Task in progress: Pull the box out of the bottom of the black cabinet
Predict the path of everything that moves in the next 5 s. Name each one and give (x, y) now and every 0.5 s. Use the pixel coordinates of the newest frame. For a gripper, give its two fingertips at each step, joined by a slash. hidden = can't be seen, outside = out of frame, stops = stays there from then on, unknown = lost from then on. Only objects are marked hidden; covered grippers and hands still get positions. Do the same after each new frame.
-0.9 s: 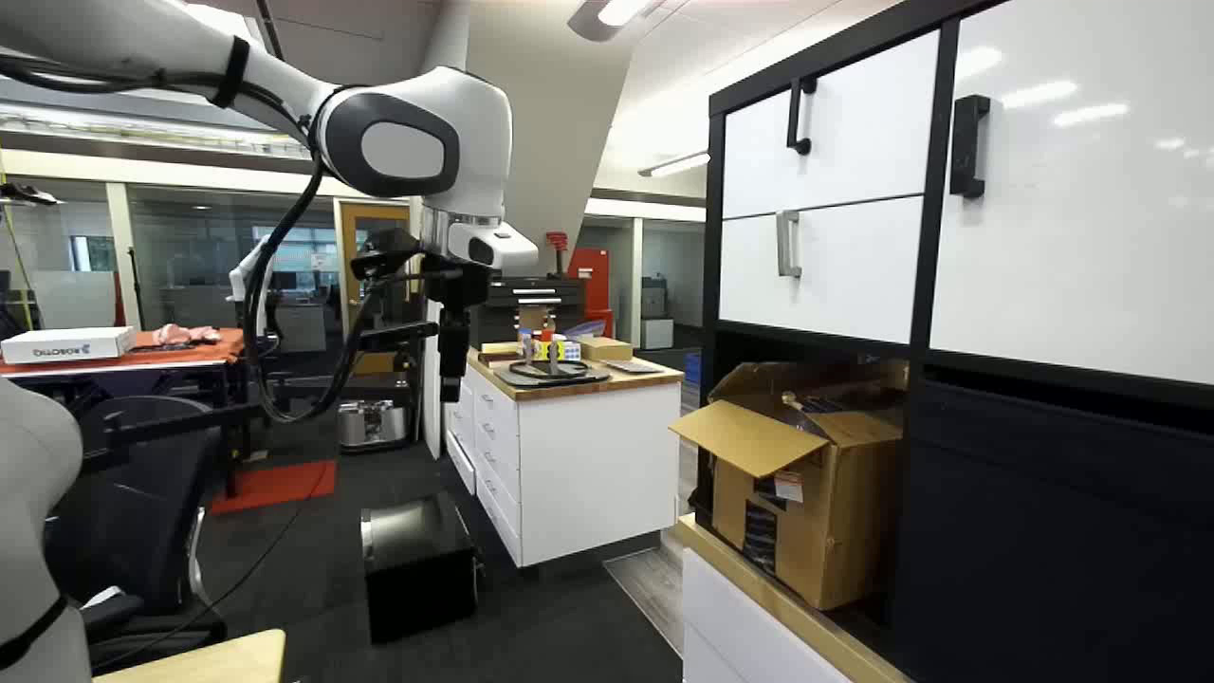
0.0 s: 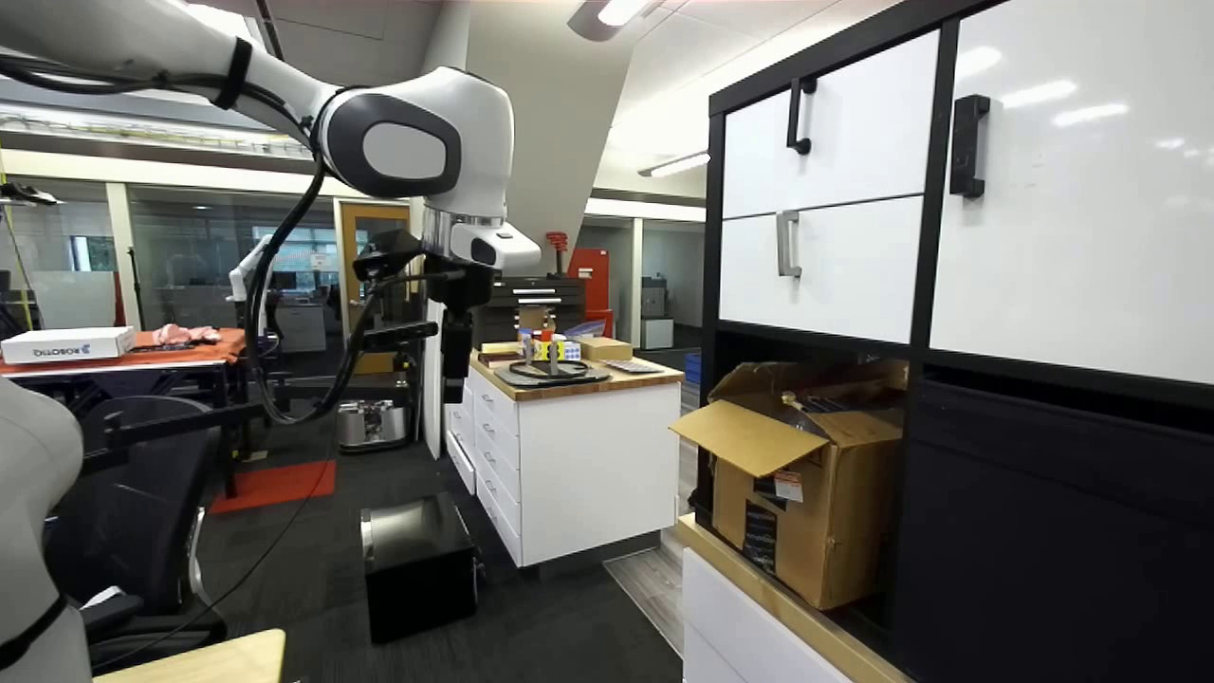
gripper: (455, 401)/(455, 371) (505, 416)/(498, 384) (567, 416)/(540, 391) (627, 406)/(586, 388) (626, 408)/(585, 390) (634, 409)/(592, 393) (669, 402)/(621, 396) (697, 399)/(644, 403) (729, 386)/(674, 399) (771, 392)/(718, 411) (780, 406)/(736, 422)

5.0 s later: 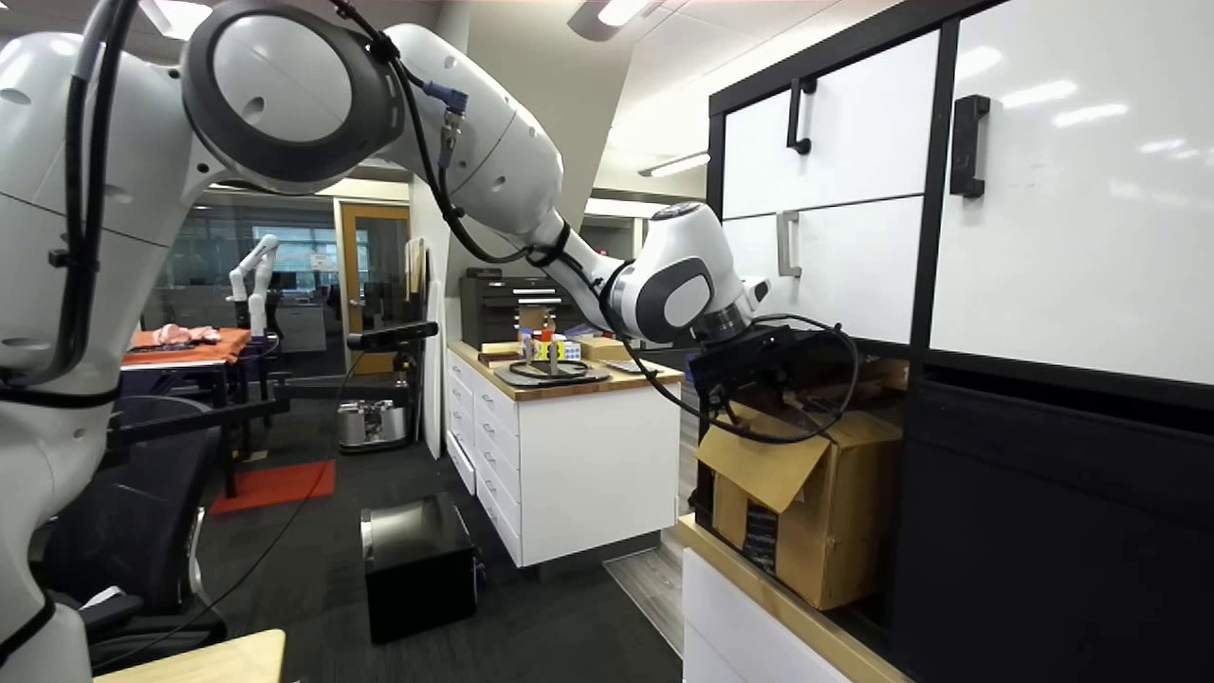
brown cardboard box: (808, 476) (809, 477) (808, 480) (800, 485) (785, 496) (771, 506) (759, 512) stops
gripper: (780, 406)/(736, 422) (763, 415)/(745, 421) (750, 417)/(739, 420) (735, 421)/(723, 425) (705, 427)/(693, 431) (678, 438)/(666, 441) (658, 448)/(646, 451) (668, 430)/(630, 440) (674, 429)/(613, 440) (652, 427)/(595, 422) (657, 400)/(608, 390)

